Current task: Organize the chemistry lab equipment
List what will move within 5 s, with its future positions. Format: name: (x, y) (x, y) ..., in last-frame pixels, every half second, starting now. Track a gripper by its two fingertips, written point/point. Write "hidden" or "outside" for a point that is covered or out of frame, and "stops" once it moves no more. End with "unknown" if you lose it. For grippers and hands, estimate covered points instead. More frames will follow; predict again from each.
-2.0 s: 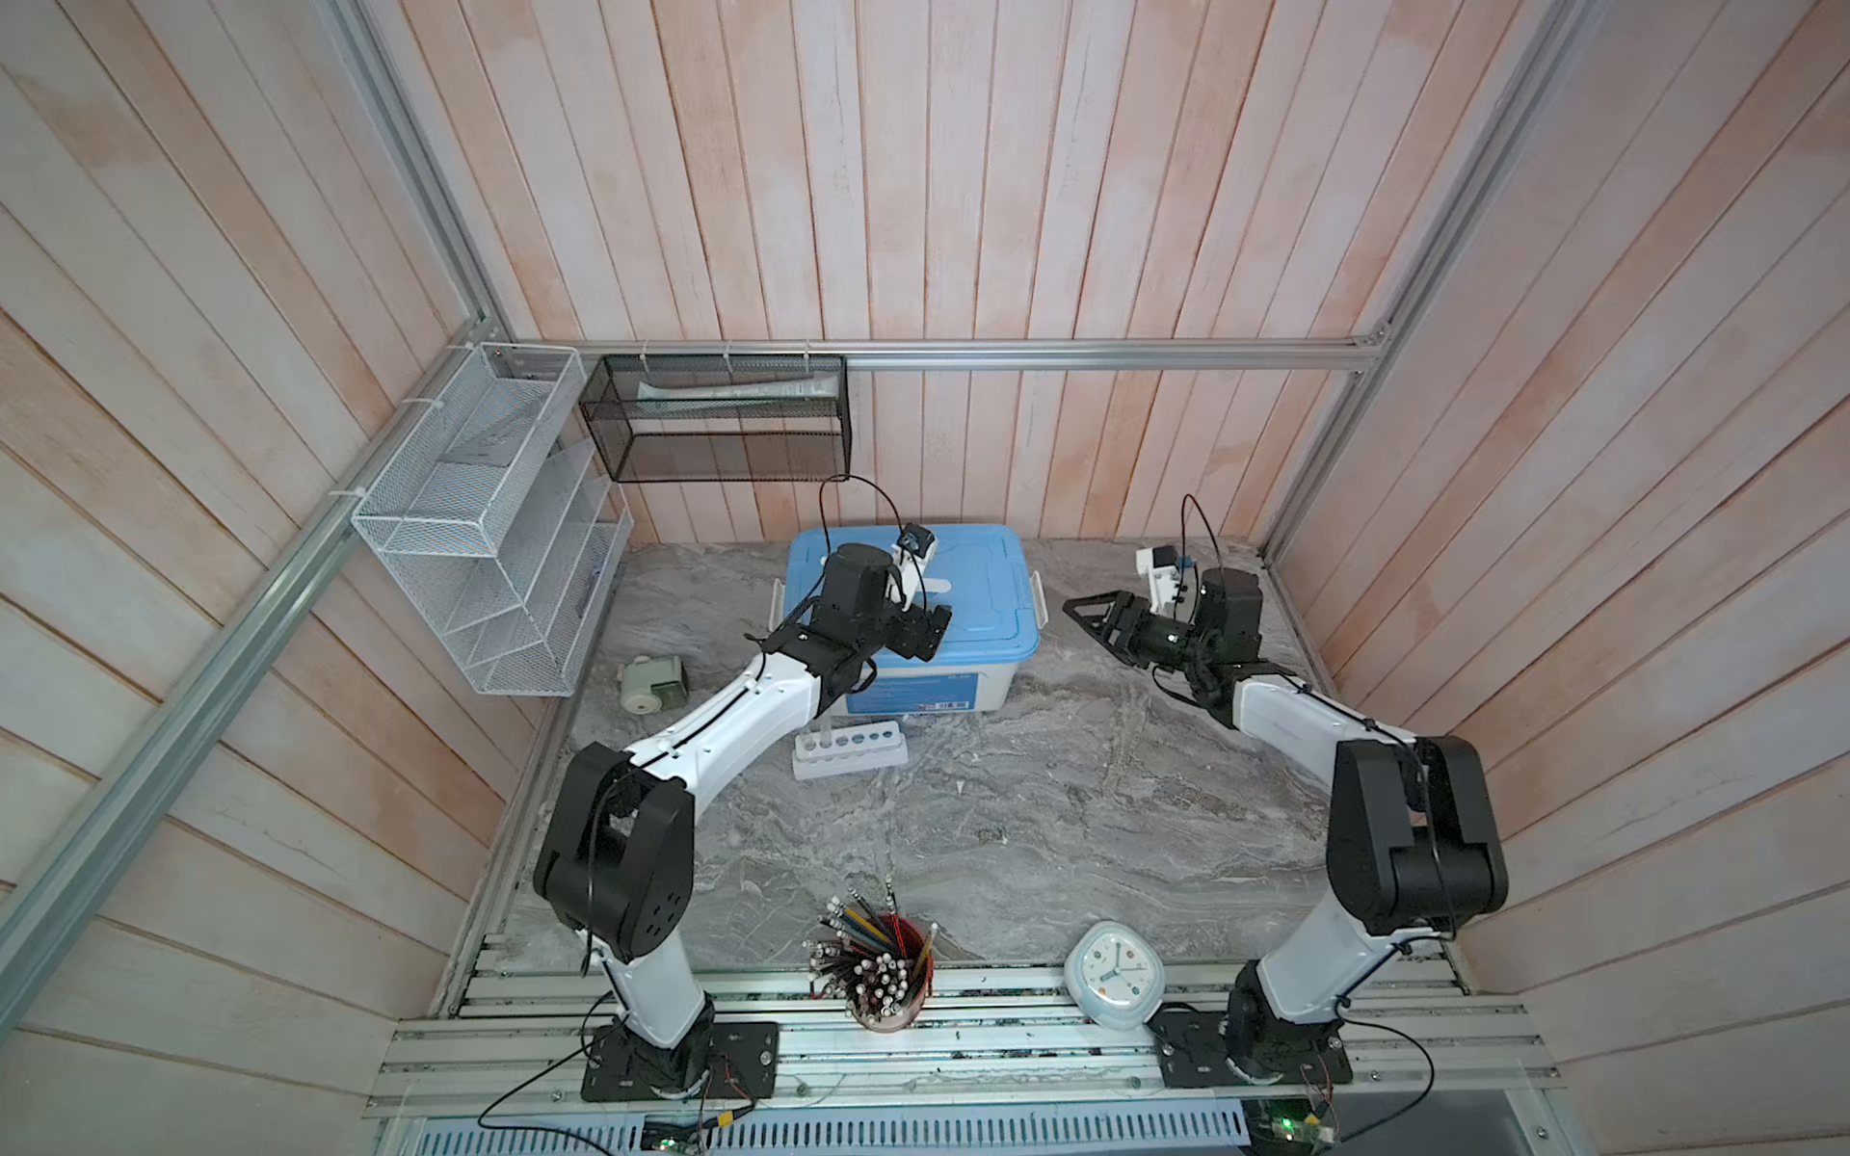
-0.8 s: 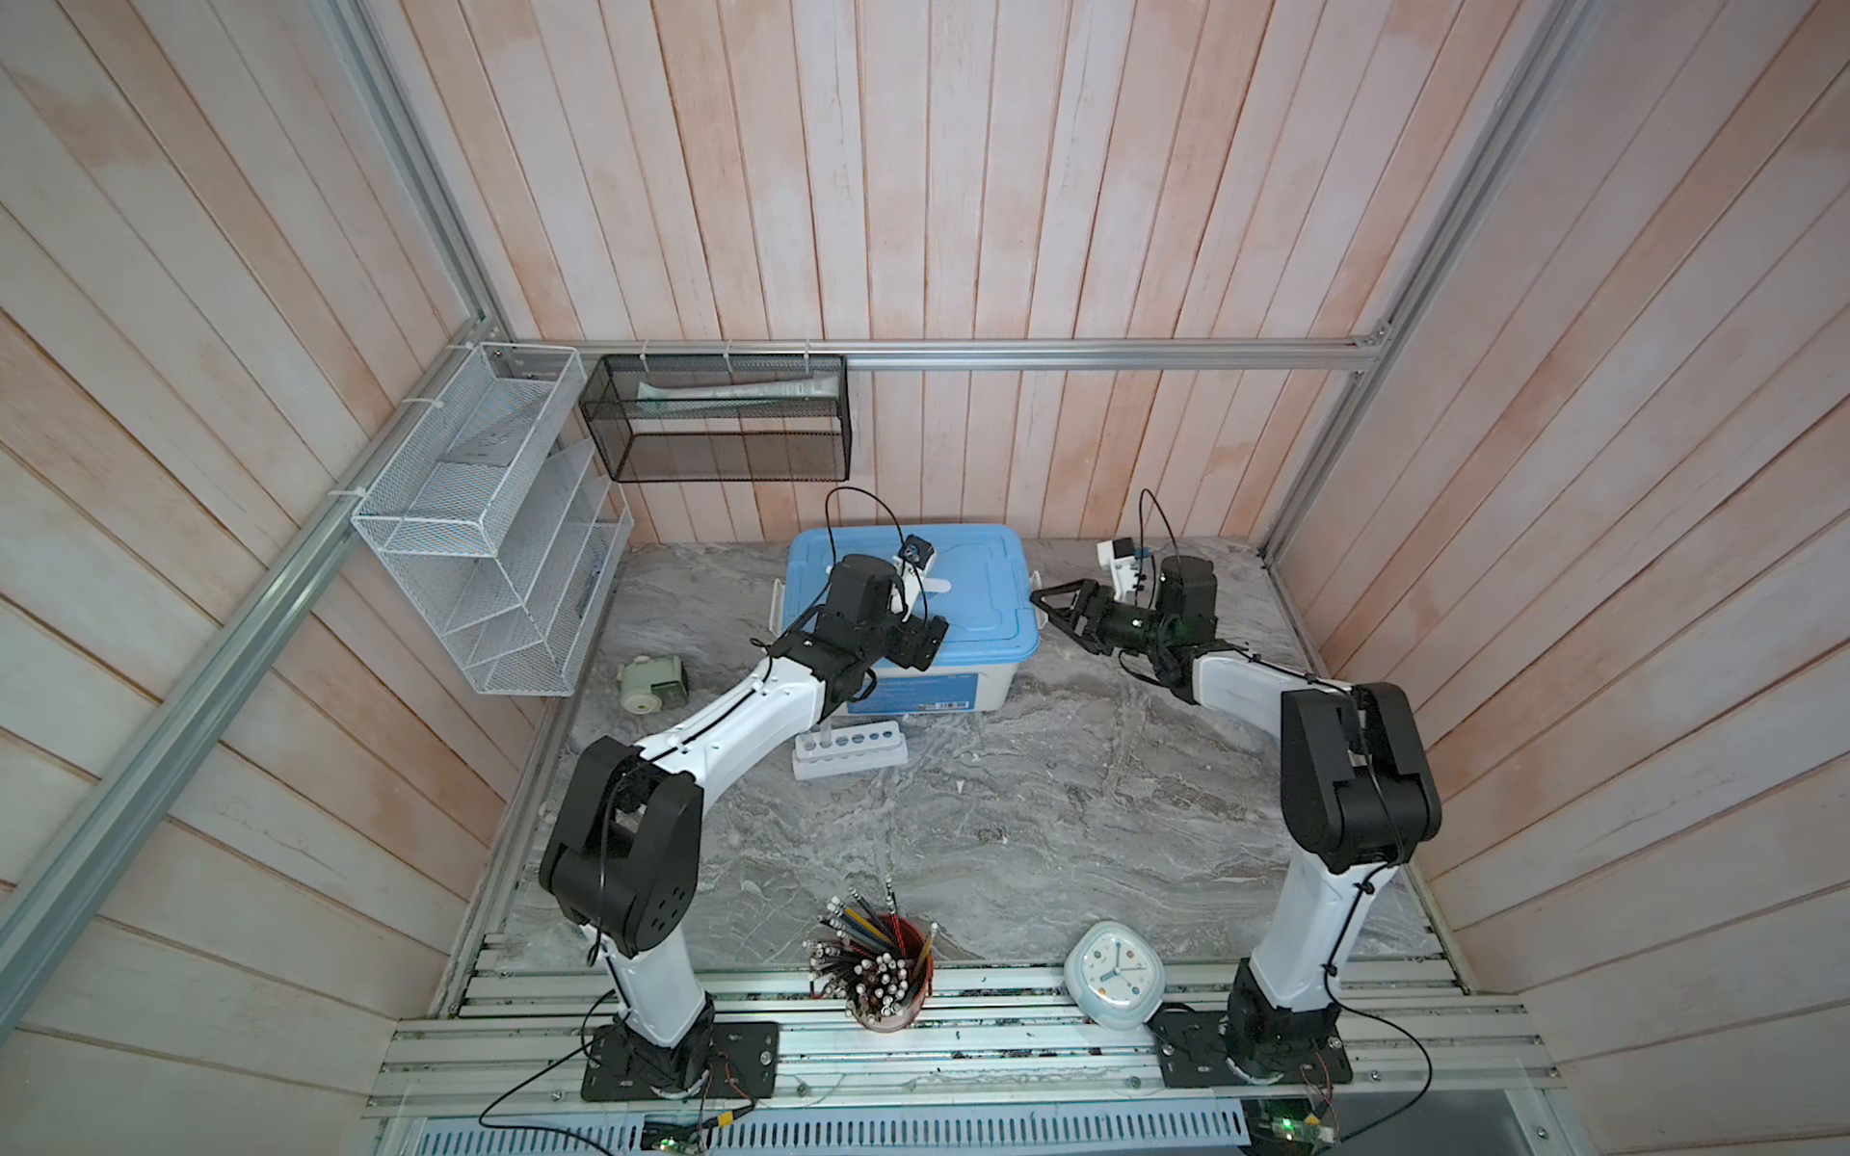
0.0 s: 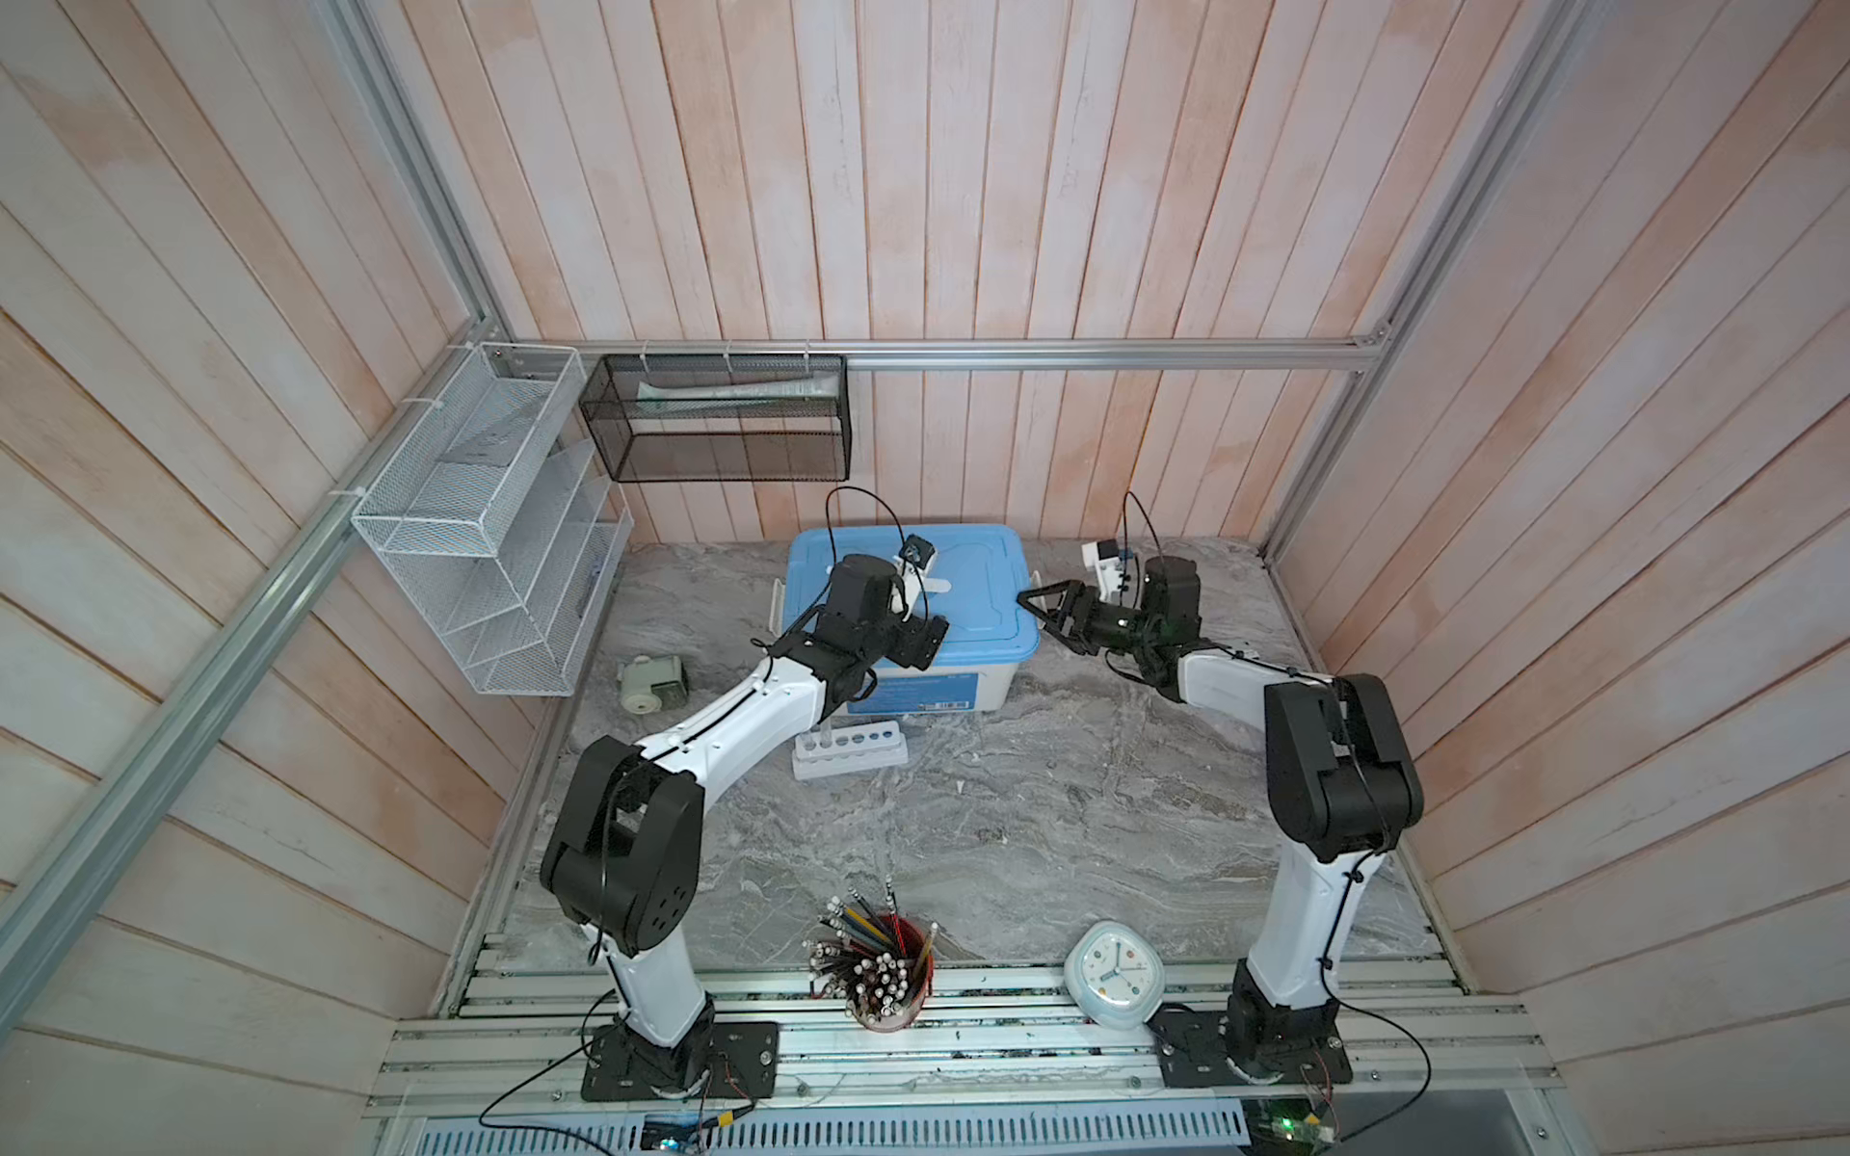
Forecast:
robot's left gripper: (884, 589)/(941, 622) (885, 589)/(942, 621) (884, 590)/(941, 622) (881, 593)/(939, 626) (881, 594)/(938, 627) (882, 595)/(939, 627) (882, 596)/(940, 628) (883, 596)/(940, 628) (801, 573)/(866, 588) (750, 602)/(807, 595) (774, 604)/(825, 596)

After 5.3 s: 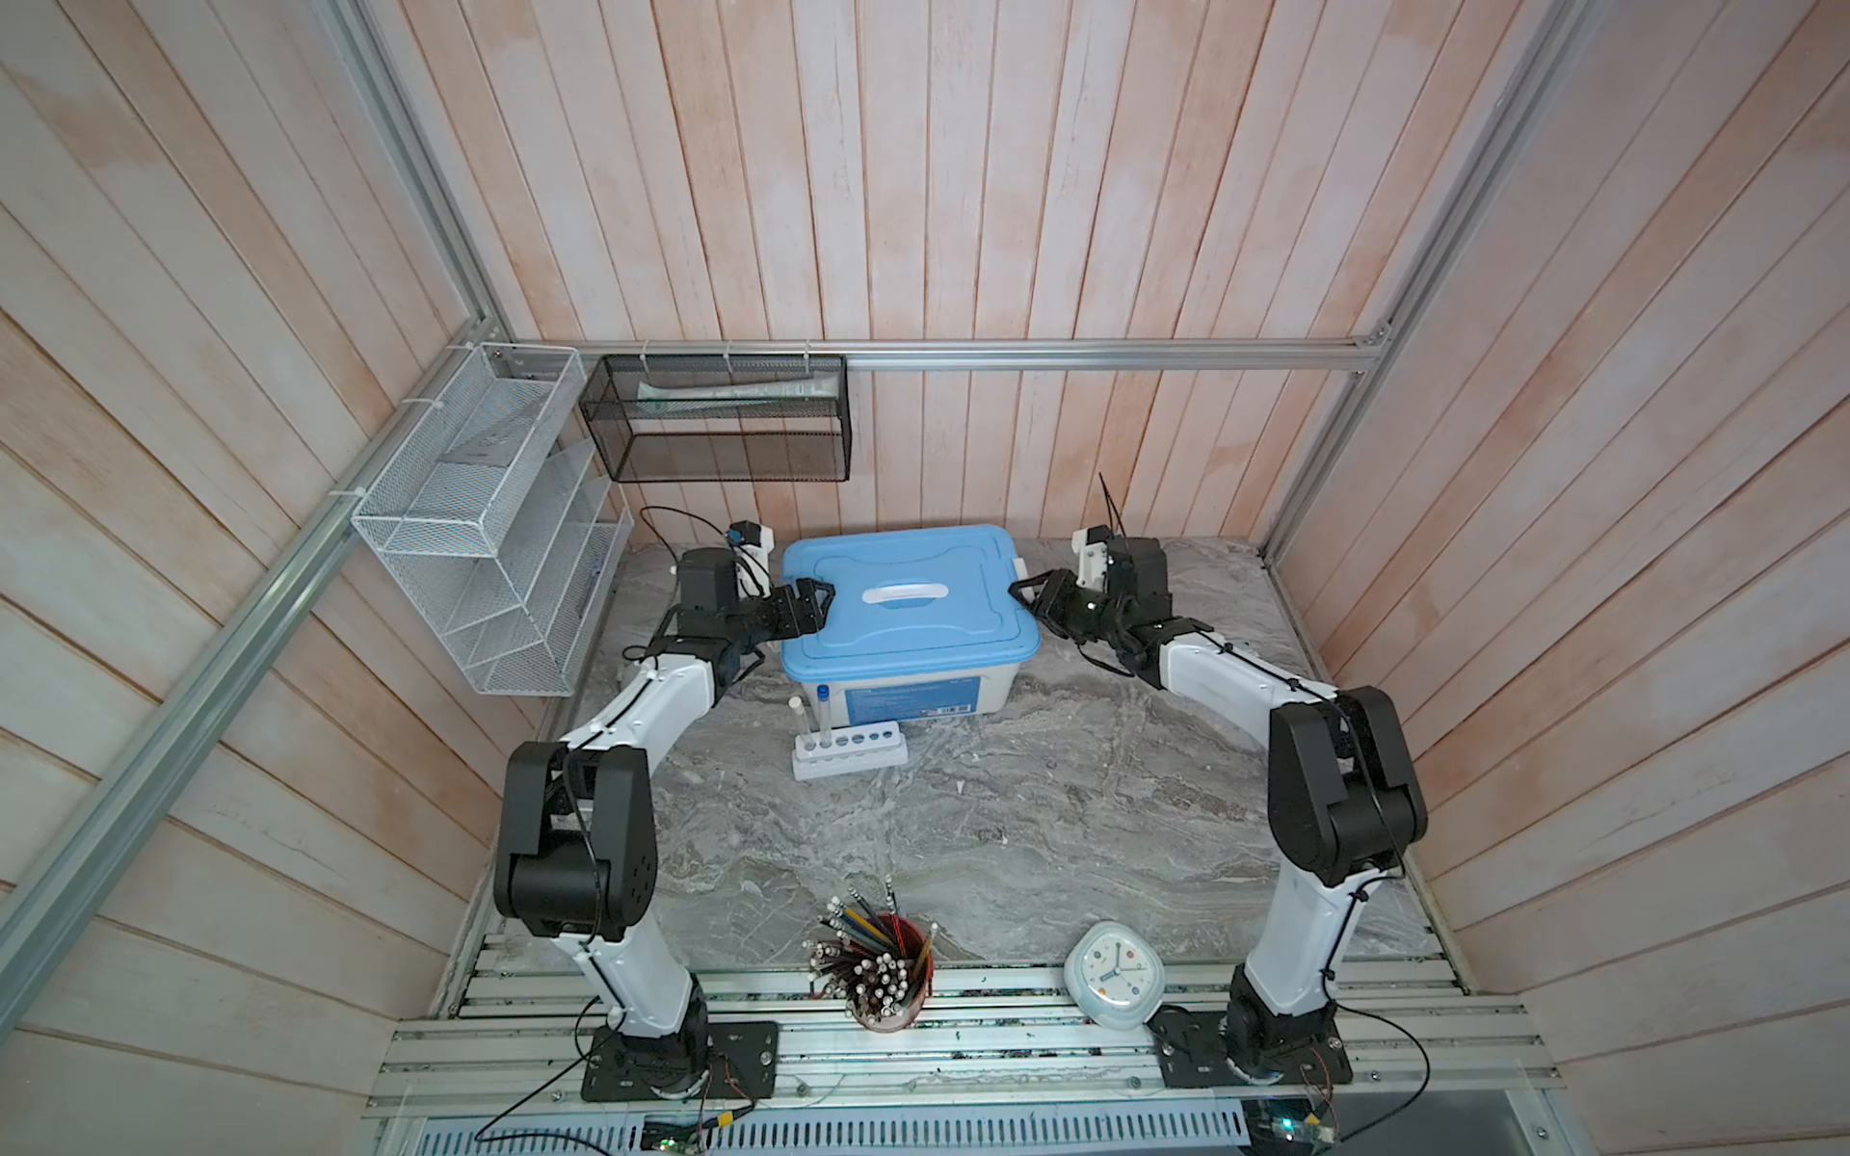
storage box with blue lid: (908, 621) (943, 621) (977, 621) (995, 621) stops
robot's left gripper: (784, 597)/(833, 590) (821, 583)/(869, 579) (865, 584)/(914, 584) (880, 587)/(931, 590) (888, 575)/(945, 590) (919, 574)/(975, 597) stops
robot's right gripper: (1013, 588)/(1024, 598) (1043, 589)/(1054, 599) (1089, 602)/(1100, 613) (1107, 604)/(1118, 615) (1115, 600)/(1127, 611) (1116, 601)/(1129, 612) (1118, 591)/(1141, 607) (1121, 589)/(1142, 601) (1114, 588)/(1131, 595) stops

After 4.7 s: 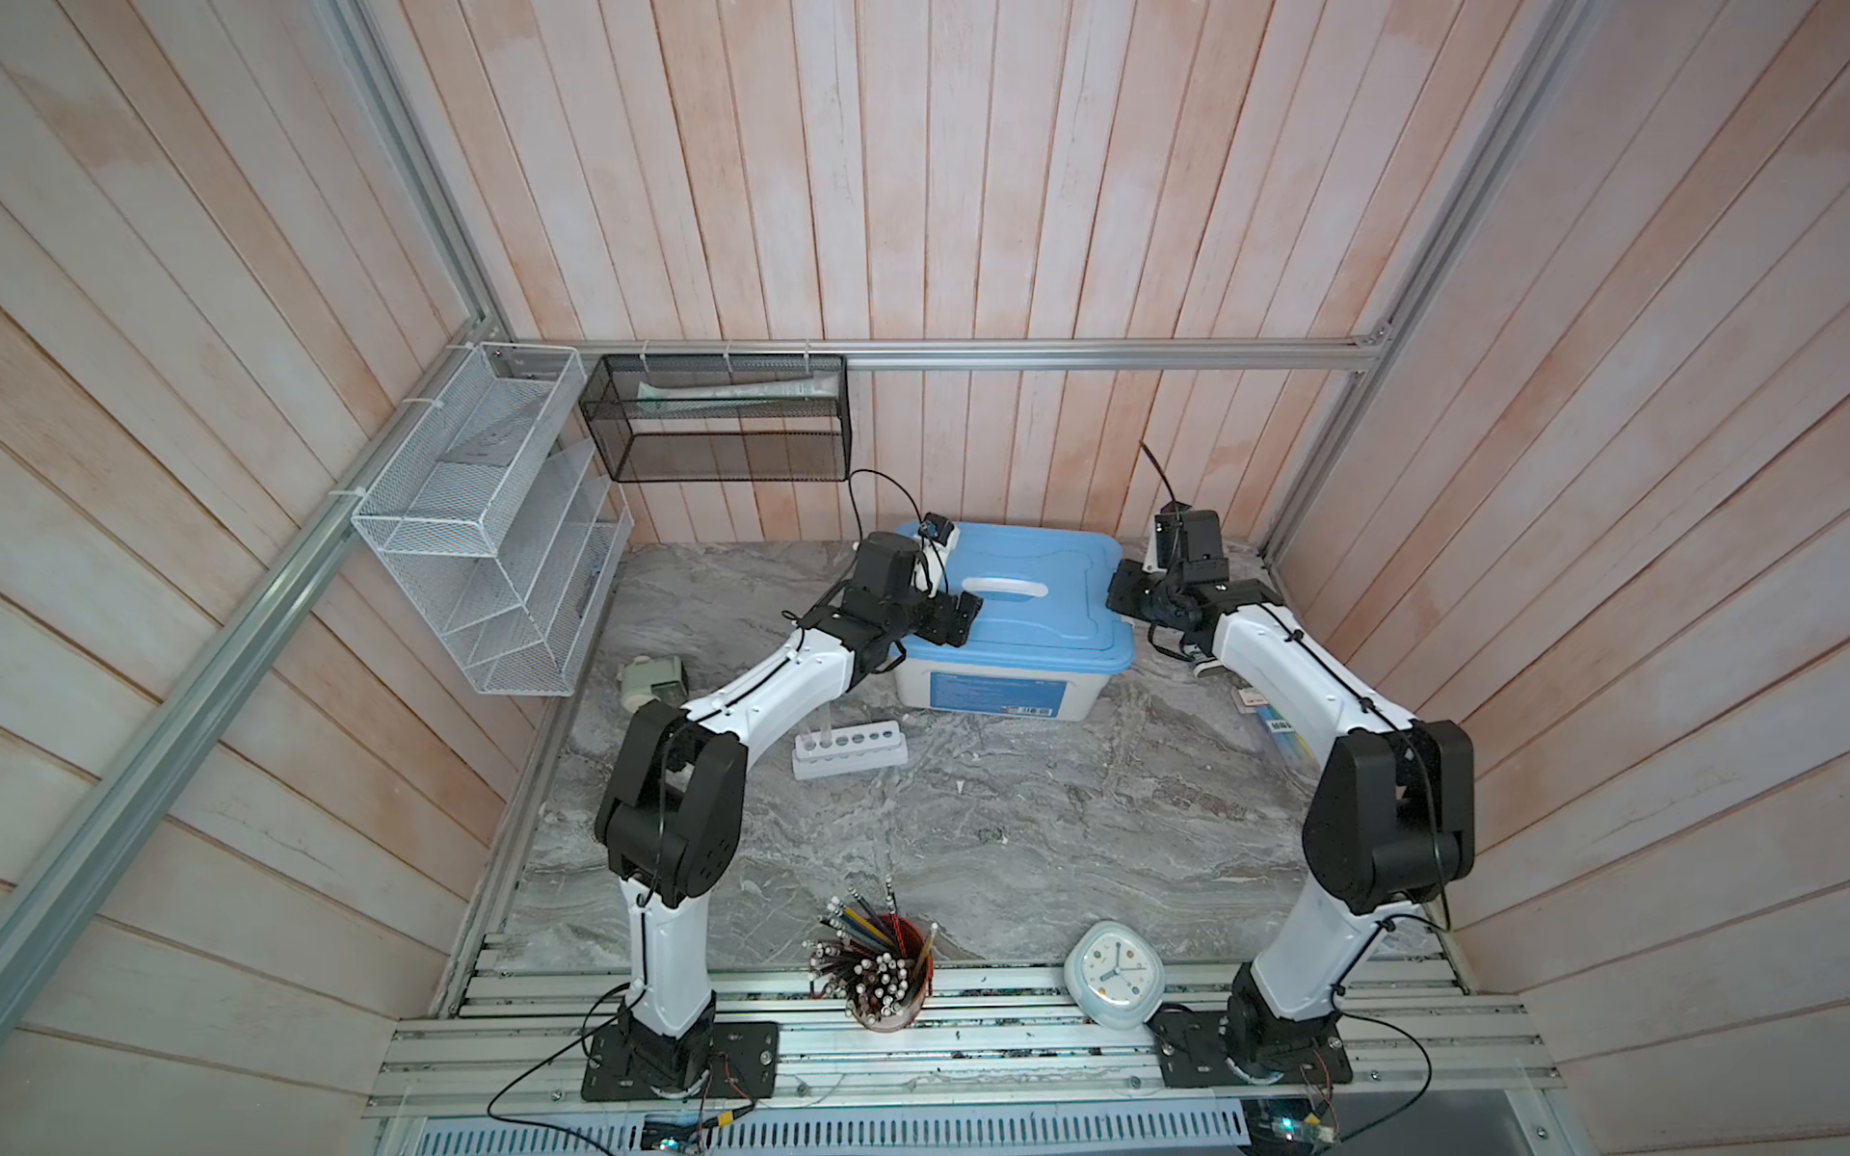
robot's left gripper: (927, 581)/(981, 604) (926, 578)/(981, 601) (843, 565)/(900, 571) (828, 578)/(876, 573) (845, 594)/(886, 585) (850, 602)/(890, 592) (860, 596)/(899, 586) (871, 601)/(908, 591) stops
robot's right gripper: (1114, 587)/(1127, 591) (1108, 582)/(1126, 587) (1068, 550)/(1094, 554) (962, 562)/(987, 558) (958, 577)/(982, 573) stops

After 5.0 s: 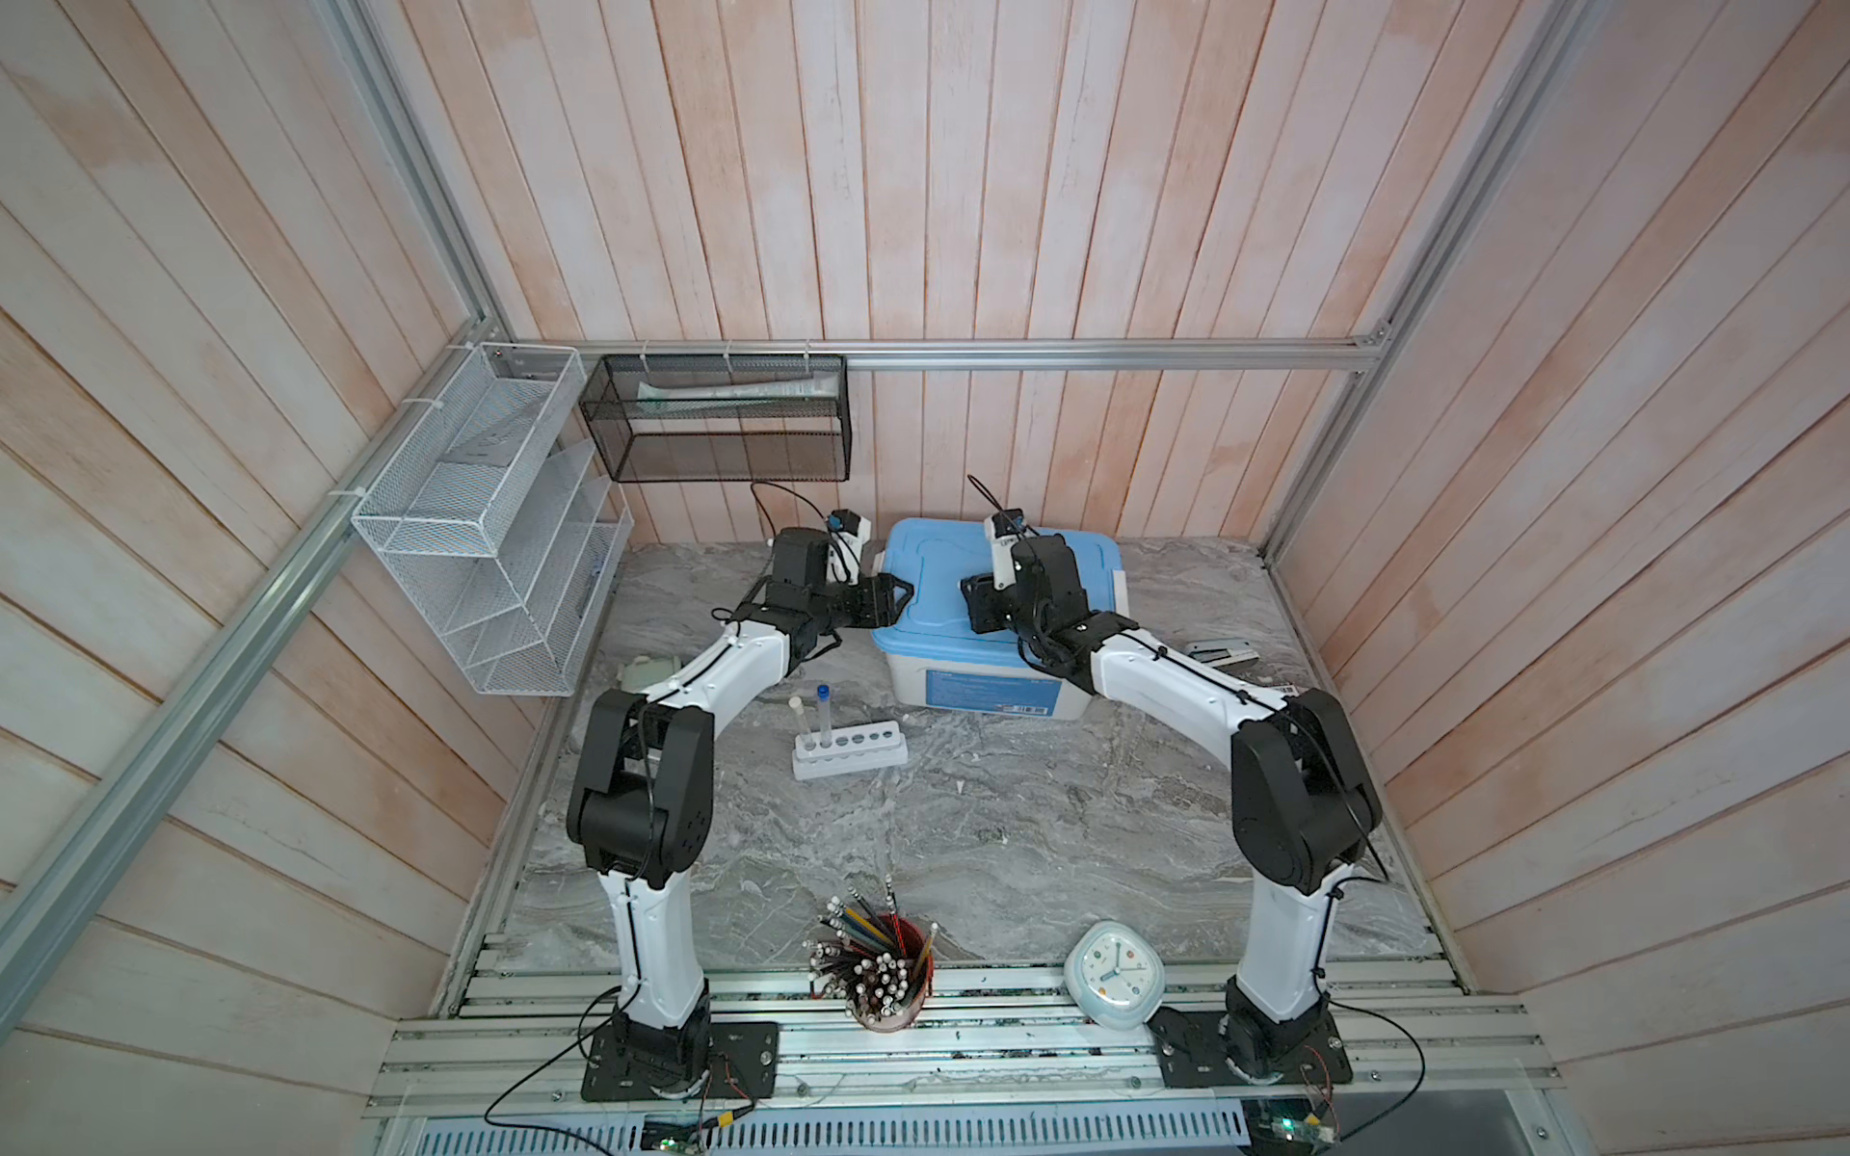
robot's left gripper: (878, 590)/(913, 591) (878, 586)/(913, 589) (877, 584)/(911, 587) (877, 581)/(911, 586) (862, 577)/(899, 580) (848, 577)/(885, 578) (849, 584)/(885, 585) (849, 581)/(887, 583) (775, 548)/(830, 550) (642, 629)/(714, 612) (644, 693)/(712, 673)
robot's right gripper: (960, 586)/(983, 582) (957, 587)/(980, 583) (957, 587)/(980, 583) (957, 587)/(979, 583) (956, 587)/(979, 583) (954, 586)/(977, 583) (953, 586)/(975, 582) (951, 584)/(974, 581) (944, 581)/(974, 574) (1039, 552)/(1111, 543) (1186, 679)/(1264, 697)

